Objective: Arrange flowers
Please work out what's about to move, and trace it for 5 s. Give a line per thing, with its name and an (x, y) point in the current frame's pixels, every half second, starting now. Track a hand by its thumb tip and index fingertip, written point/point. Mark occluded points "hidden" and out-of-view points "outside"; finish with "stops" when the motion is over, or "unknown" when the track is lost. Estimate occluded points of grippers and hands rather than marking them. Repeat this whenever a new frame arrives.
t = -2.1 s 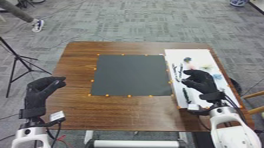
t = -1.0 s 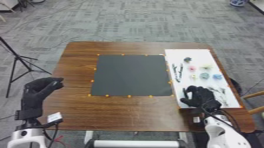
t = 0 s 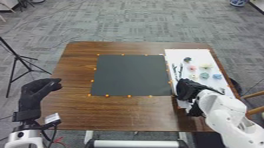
left black-gloved robot hand: (61, 80)/(61, 86) (62, 80)/(62, 86) (64, 80)/(63, 86) (65, 80)/(64, 86) (65, 81)/(64, 87) (65, 80)/(64, 88) (65, 80)/(64, 88) stops
right black-gloved robot hand: (178, 98)/(178, 94) (178, 98)/(180, 92) (178, 98)/(183, 90) (178, 99)/(185, 88) (180, 103)/(183, 94) (182, 101)/(182, 97) (181, 98)/(182, 94) (185, 91)/(188, 87) (183, 101)/(188, 94) (182, 103)/(187, 97) (184, 102)/(186, 98)

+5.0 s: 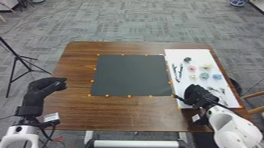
dark green leafy sprig: (182, 100) (181, 99) (181, 99) (182, 99) (182, 99) (181, 100) (178, 100) (178, 100) (178, 100) (175, 102) (172, 103)
right black-gloved robot hand: (184, 102)/(186, 98) (184, 97)/(185, 94) (186, 90)/(188, 88) (184, 96)/(186, 92) (183, 101)/(184, 97) (181, 102)/(182, 98) (180, 94)/(182, 92) (182, 89)/(186, 85) (179, 107)/(186, 98) (177, 105)/(181, 100) (174, 104)/(177, 101)

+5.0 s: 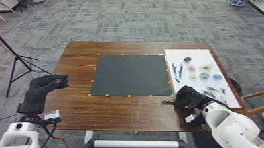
dark green leafy sprig: (172, 103) (169, 92) (141, 83) (119, 74) (106, 81) (106, 83) (106, 87) stops
left black-gloved robot hand: (68, 76)/(68, 85) (62, 76)/(62, 84) (42, 75)/(42, 81) (43, 69)/(43, 74) (53, 67)/(52, 72) (56, 67)/(54, 73) (50, 76)/(46, 79) (40, 83)/(36, 86) (45, 81)/(43, 86) (61, 83)/(59, 88) (57, 77)/(56, 83)
right black-gloved robot hand: (174, 104)/(177, 101) (172, 95)/(175, 92) (146, 87)/(148, 84) (122, 78)/(124, 76) (109, 85)/(112, 82) (110, 86)/(111, 82) (112, 83)/(110, 77) (118, 77)/(113, 71) (176, 68)/(175, 61) (213, 77)/(217, 70) (211, 81)/(215, 76)

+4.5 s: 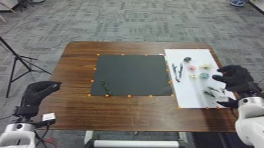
branched green sprig with buds: (215, 95) (214, 94) (213, 92) (193, 87) (145, 78) (129, 81) (130, 83) stops
left black-gloved robot hand: (61, 83)/(59, 88) (57, 77)/(56, 83) (52, 71)/(53, 77) (48, 68)/(50, 74) (45, 67)/(45, 73) (53, 68)/(54, 74) (60, 68)/(61, 74) (62, 68)/(62, 75) (61, 70)/(62, 77) stops
right black-gloved robot hand: (213, 77)/(217, 70) (211, 81)/(215, 76) (209, 85)/(212, 81) (190, 84)/(193, 81) (145, 74)/(147, 71) (128, 76)/(131, 74) (128, 79)/(131, 76) (128, 70)/(133, 66) (155, 62)/(161, 56) (176, 67)/(182, 63) (175, 69)/(180, 67)

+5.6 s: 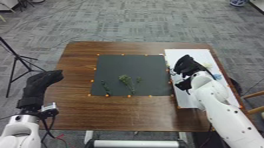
V-shaped green sprig: (172, 73) (163, 75) (155, 84) (153, 85) stops
left black-gloved robot hand: (62, 71)/(63, 77) (63, 70)/(63, 77) (63, 71)/(64, 78) (63, 72)/(64, 78) (65, 72)/(65, 78) (66, 72)/(66, 78) (66, 72)/(66, 78) (65, 72)/(66, 79) (64, 73)/(65, 80) (62, 74)/(62, 80) (33, 74)/(33, 79)
right black-gloved robot hand: (174, 71)/(177, 71) (163, 67)/(166, 68) (154, 76)/(157, 77) (156, 78)/(159, 76) (160, 72)/(164, 67) (165, 66)/(169, 59) (175, 66)/(180, 57) (190, 74)/(196, 67) (188, 81)/(191, 75) (186, 79)/(189, 76) (158, 59)/(160, 57)

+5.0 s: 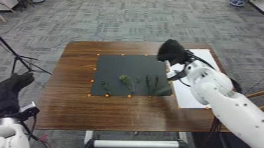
left black-gloved robot hand: (33, 74)/(33, 79) (40, 74)/(42, 79) (51, 70)/(52, 76) (58, 71)/(59, 76) (61, 73)/(63, 79) (62, 74)/(64, 80) (61, 72)/(63, 79) (59, 70)/(61, 77) (58, 68)/(59, 75) (59, 80)/(59, 86) (45, 64)/(46, 70)
right black-gloved robot hand: (158, 59)/(160, 57) (107, 68)/(107, 64) (90, 84)/(88, 81) (95, 87)/(93, 84) (99, 88)/(96, 84) (100, 89)/(95, 85) (130, 81)/(128, 75) (168, 70)/(169, 63) (205, 59)/(210, 51) (199, 74)/(201, 69) (201, 80)/(201, 74)

